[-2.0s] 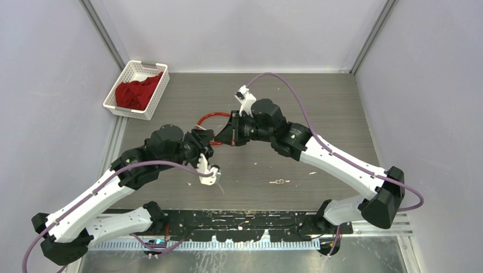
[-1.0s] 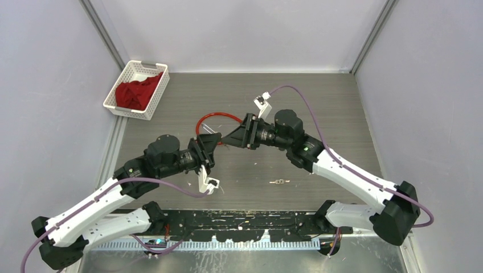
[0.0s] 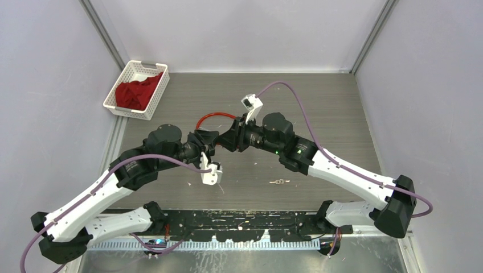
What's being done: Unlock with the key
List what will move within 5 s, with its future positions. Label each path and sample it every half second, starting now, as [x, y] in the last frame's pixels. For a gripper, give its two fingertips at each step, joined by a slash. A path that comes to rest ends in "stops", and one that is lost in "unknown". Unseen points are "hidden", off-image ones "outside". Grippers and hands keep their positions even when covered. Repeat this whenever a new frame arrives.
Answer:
brass padlock: [213, 136] [220, 137] [228, 147] [232, 152] [250, 141] [264, 155] stops
robot's left gripper: [219, 135]/[218, 140] [220, 124]/[219, 153] [217, 145]/[215, 167] [217, 147]/[216, 162] [216, 134]/[216, 159] [208, 132]/[210, 158] [206, 132]/[210, 158] [201, 130]/[207, 155] stops
robot's right gripper: [216, 138]/[221, 136] [218, 139]/[221, 138] [232, 153]/[234, 151] [231, 157]/[232, 156] [253, 145]/[256, 145] [262, 161]/[266, 161] [260, 160]/[270, 161] [267, 153]/[283, 155] [273, 177]/[287, 179] stops

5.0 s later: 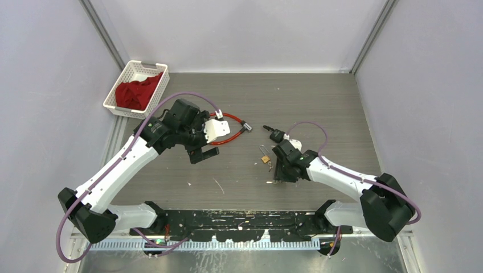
silver keys on a ring: [276, 182] [274, 183] [273, 184] [268, 184] [240, 174] [227, 166] [223, 163] [224, 161] [224, 160] [224, 162] [228, 164]
robot's left gripper: [202, 132]/[208, 156] [202, 132]/[208, 157] [202, 133]/[208, 157] [203, 136]/[209, 160] [211, 158]/[212, 181] [219, 160]/[219, 181] [225, 158]/[226, 169] [224, 165]/[224, 165] [222, 162]/[222, 163] [219, 161]/[219, 162] [220, 170]/[220, 171]
robot's right gripper: [277, 178]/[284, 179] [275, 180]/[280, 181] [277, 179]/[278, 180] [271, 178]/[271, 178] [237, 171]/[237, 171] [226, 159]/[226, 159] [220, 156]/[221, 156] [222, 153]/[222, 153] [226, 155]/[226, 155] [226, 159]/[228, 159] [231, 160]/[236, 158]

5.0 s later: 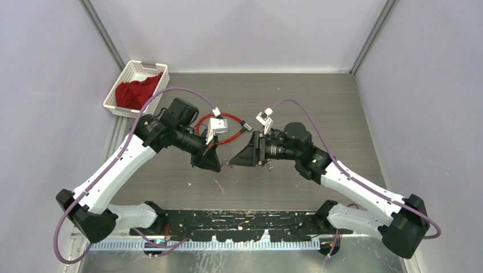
silver keys on a ring: [228, 164] [224, 173] [221, 161] [220, 151] [221, 143] [221, 141] [221, 137] [220, 133] [231, 150] [230, 159] [229, 168]
robot's left gripper: [221, 169]/[221, 169] [218, 179]/[218, 179] [209, 154]/[209, 155] [217, 140]/[216, 140] [219, 131]/[219, 131] [219, 130]/[219, 130] [218, 128]/[218, 128] [217, 125]/[210, 135] [212, 141]/[213, 162] [221, 157]/[223, 169] [226, 162]/[226, 164]
robot's right gripper: [230, 161]/[235, 160] [228, 159]/[231, 157] [227, 151]/[232, 153] [222, 142]/[224, 145] [224, 140]/[224, 143] [221, 138]/[220, 140] [220, 139]/[219, 139] [220, 136]/[220, 136] [232, 155]/[233, 155] [232, 164]/[232, 163] [228, 165]/[228, 165]

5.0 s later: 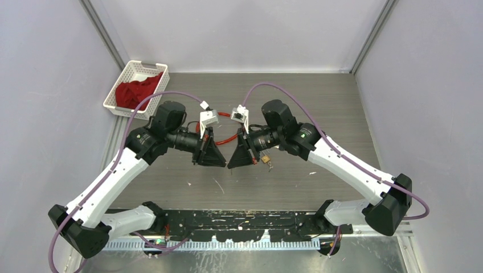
silver keys on a ring: [229, 169] [228, 167] [229, 163] [229, 161] [231, 161] [229, 161] [232, 158] [269, 145] stops
robot's left gripper: [226, 162]/[226, 164] [226, 163]/[226, 163] [226, 158]/[226, 159] [226, 155]/[226, 156] [227, 154]/[227, 155] [226, 153]/[227, 153] [219, 142]/[226, 156] [220, 120]/[226, 134] [235, 108]/[236, 124] [242, 118]/[239, 126] [241, 127]/[240, 128]
robot's right gripper: [228, 165]/[228, 165] [226, 166]/[228, 161] [230, 159]/[230, 158] [230, 158]/[230, 156] [229, 155]/[229, 154] [229, 154]/[229, 153] [235, 152]/[235, 152] [269, 140]/[269, 140] [274, 143]/[274, 143] [274, 145]/[274, 145] [274, 147]/[274, 147]

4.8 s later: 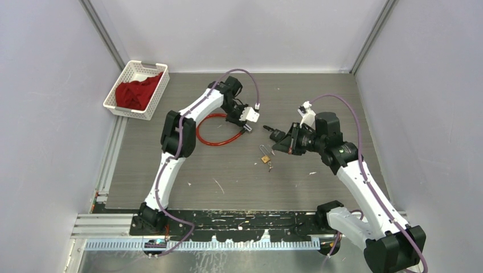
silver keys on a ring: [272, 149] [270, 146] [250, 149] [239, 147] [233, 143] [232, 144] stops
red cable lock: [223, 129] [214, 150] [199, 150] [198, 147] [202, 151] [204, 154] stops
robot's left gripper: [243, 124]/[242, 126] [232, 137]/[232, 138] [208, 126]/[208, 127] [203, 126]/[203, 127] [205, 131]/[205, 133] [206, 135]/[206, 136] stops
robot's right gripper: [274, 147]/[274, 147] [273, 143]/[273, 143] [255, 139]/[255, 139] [238, 146]/[238, 146] [236, 139]/[236, 139] [234, 141]/[234, 141] stops

